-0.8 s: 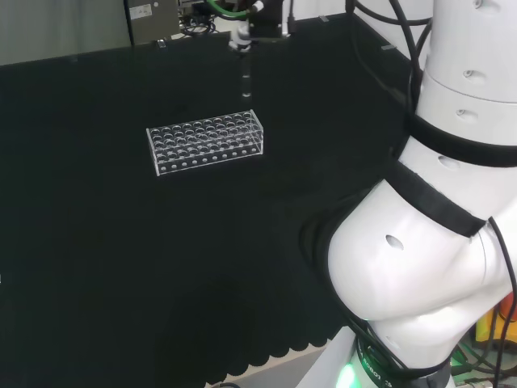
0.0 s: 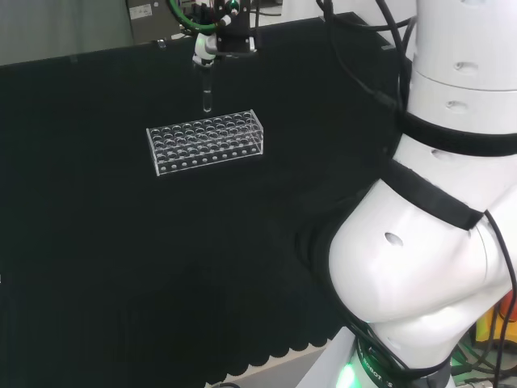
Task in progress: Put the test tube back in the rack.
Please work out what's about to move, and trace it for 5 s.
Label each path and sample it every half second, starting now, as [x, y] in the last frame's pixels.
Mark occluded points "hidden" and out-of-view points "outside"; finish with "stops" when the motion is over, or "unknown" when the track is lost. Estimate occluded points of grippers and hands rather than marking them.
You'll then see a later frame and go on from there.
clear glass test tube: [207, 86] [202, 96] [197, 106] [199, 113] [201, 117] [202, 123] [200, 127] [201, 132] [200, 134] stops
robot's hand: [201, 60] [195, 74] [190, 81] [193, 89] [194, 93] [196, 101] [192, 105] [192, 115] [192, 127] [191, 125] [196, 112]

